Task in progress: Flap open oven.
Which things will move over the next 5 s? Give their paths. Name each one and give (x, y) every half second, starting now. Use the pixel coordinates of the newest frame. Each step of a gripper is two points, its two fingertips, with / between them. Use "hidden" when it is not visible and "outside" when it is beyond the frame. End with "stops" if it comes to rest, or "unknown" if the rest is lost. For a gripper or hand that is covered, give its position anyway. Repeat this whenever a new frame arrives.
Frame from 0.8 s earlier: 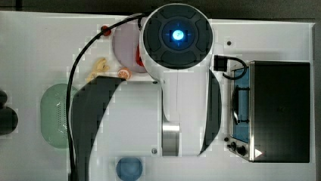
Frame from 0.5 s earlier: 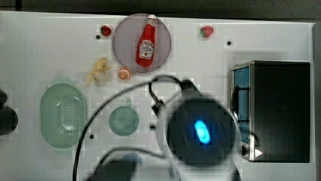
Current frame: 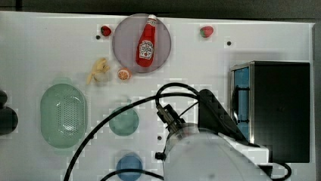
blue oven door with black handle: (241, 104) (241, 104) (241, 104) (241, 104) (241, 104) (241, 104) (241, 104) (240, 104) (234, 104) (224, 104) (216, 103)
gripper: (189, 141)/(173, 118) (186, 132)/(179, 122) (208, 125)/(201, 117) (233, 113)/(225, 109) (249, 115)/(241, 113) (252, 111)/(244, 110) (248, 111)/(240, 110) (244, 110)/(236, 109) (229, 105)/(222, 105) (210, 103)/(204, 104) (199, 106)/(194, 107)

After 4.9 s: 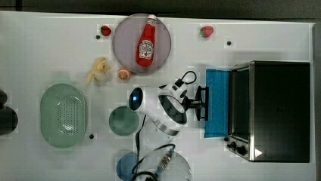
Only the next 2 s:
gripper: (201, 105)/(195, 106) (196, 110)/(191, 111) (192, 105)/(186, 104) (192, 91)/(186, 85) (197, 108)/(190, 98)

